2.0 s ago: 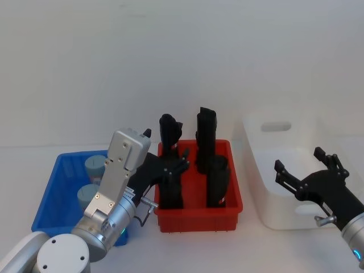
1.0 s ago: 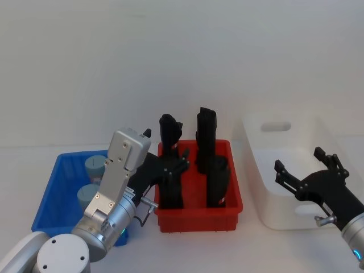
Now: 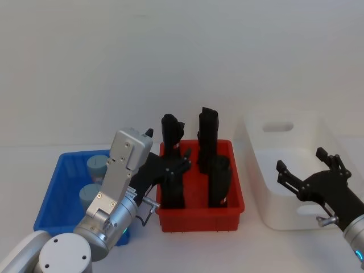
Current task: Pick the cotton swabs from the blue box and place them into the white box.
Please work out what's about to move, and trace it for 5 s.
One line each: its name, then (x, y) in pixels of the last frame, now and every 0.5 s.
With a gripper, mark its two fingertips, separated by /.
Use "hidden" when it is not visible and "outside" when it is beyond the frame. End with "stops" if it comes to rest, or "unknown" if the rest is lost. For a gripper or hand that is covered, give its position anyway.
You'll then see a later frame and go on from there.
robot's right gripper: (279, 164)/(316, 152) (279, 164)/(316, 152) (279, 164)/(316, 152) (273, 165)/(310, 151) (253, 171)/(285, 148) (231, 184)/(255, 154) (216, 187)/(236, 158) (209, 181)/(229, 155) (202, 182)/(224, 157) (203, 178)/(218, 162) (205, 175)/(216, 164)

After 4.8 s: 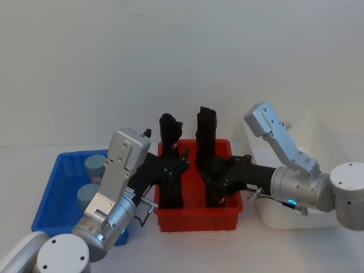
black garbage bag roll: (216, 181) (217, 177) (230, 142) (266, 103) (300, 95) (305, 97) (305, 105) (307, 138) (290, 158) (286, 161) (286, 161)
robot's left gripper: (149, 134)/(185, 153) (149, 134)/(185, 153) (149, 134)/(185, 153) (149, 134)/(185, 153) (149, 134)/(185, 153) (149, 134)/(185, 153) (149, 134)/(185, 153) (149, 134)/(185, 153) (145, 136)/(181, 154) (104, 152)/(143, 167) (73, 176)/(112, 188)
robot's right gripper: (205, 176)/(216, 163) (206, 167)/(217, 155) (218, 129)/(231, 117) (255, 89)/(270, 75) (294, 81)/(310, 69) (296, 83)/(311, 73) (297, 83)/(313, 74) (292, 87)/(321, 72) stops

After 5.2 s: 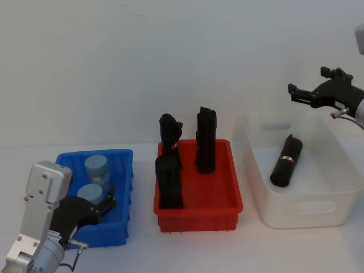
robot's left gripper: (71, 180)/(111, 192) (85, 182)/(121, 195) (78, 186)/(113, 196) (64, 184)/(100, 191) (67, 189)/(103, 195) (66, 188)/(102, 194) (66, 181)/(102, 188) (73, 174)/(108, 182) (77, 179)/(112, 188) (77, 186)/(111, 195) (76, 192)/(110, 200)

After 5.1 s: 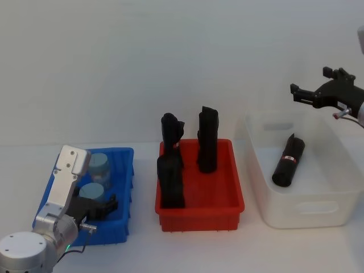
cotton swab jar with blue lid: (94, 201) (94, 201) (94, 200) (93, 199) (98, 177) (115, 139) (146, 101) (181, 76) (198, 78) (203, 89) (200, 99)
robot's left gripper: (76, 193)/(110, 201) (78, 194)/(106, 201) (80, 195)/(103, 201) (80, 195)/(103, 200) (83, 169)/(107, 175) (98, 130)/(123, 138) (136, 84)/(163, 97) (167, 61)/(195, 77) (182, 64)/(210, 79) (188, 79)/(215, 93) (184, 88)/(211, 101)
robot's right gripper: (292, 88)/(323, 72) (292, 88)/(323, 72) (292, 88)/(323, 72) (292, 88)/(323, 72) (292, 88)/(323, 72) (284, 92)/(314, 74) (266, 103)/(291, 81) (247, 119)/(267, 90) (227, 139)/(238, 102) (220, 148)/(228, 109) (220, 148)/(229, 110)

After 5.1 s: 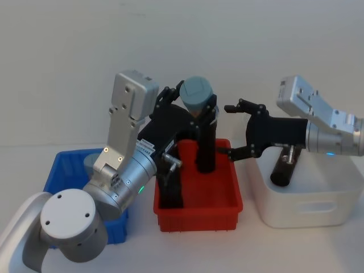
cotton swab jar with blue lid: (199, 101) (203, 102) (204, 104) (204, 105) (205, 105) (206, 105) (206, 103) (205, 103) (214, 102) (231, 101) (248, 99)
robot's left gripper: (185, 88)/(212, 101) (190, 90)/(216, 103) (190, 92)/(216, 105) (191, 92)/(217, 105) (192, 93)/(217, 106) (191, 93)/(217, 106) (191, 94)/(217, 106) (190, 94)/(217, 107) (184, 91)/(222, 110) stops
robot's right gripper: (220, 149)/(228, 110) (215, 144)/(224, 106) (211, 136)/(222, 98) (208, 132)/(219, 95) (206, 130)/(218, 93) (204, 128)/(214, 94) (204, 122)/(212, 99) (204, 122)/(211, 99) (205, 121)/(213, 98) (218, 118)/(228, 97) (240, 116)/(254, 101)

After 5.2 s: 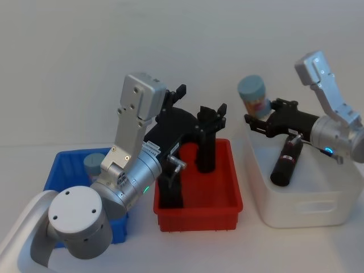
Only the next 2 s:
cotton swab jar with blue lid: (255, 99) (269, 102) (282, 104) (283, 116) (263, 143)
robot's right gripper: (249, 118)/(264, 105) (269, 125)/(286, 118) (278, 125)/(296, 124) (276, 119)/(293, 119) (276, 121)/(299, 120)

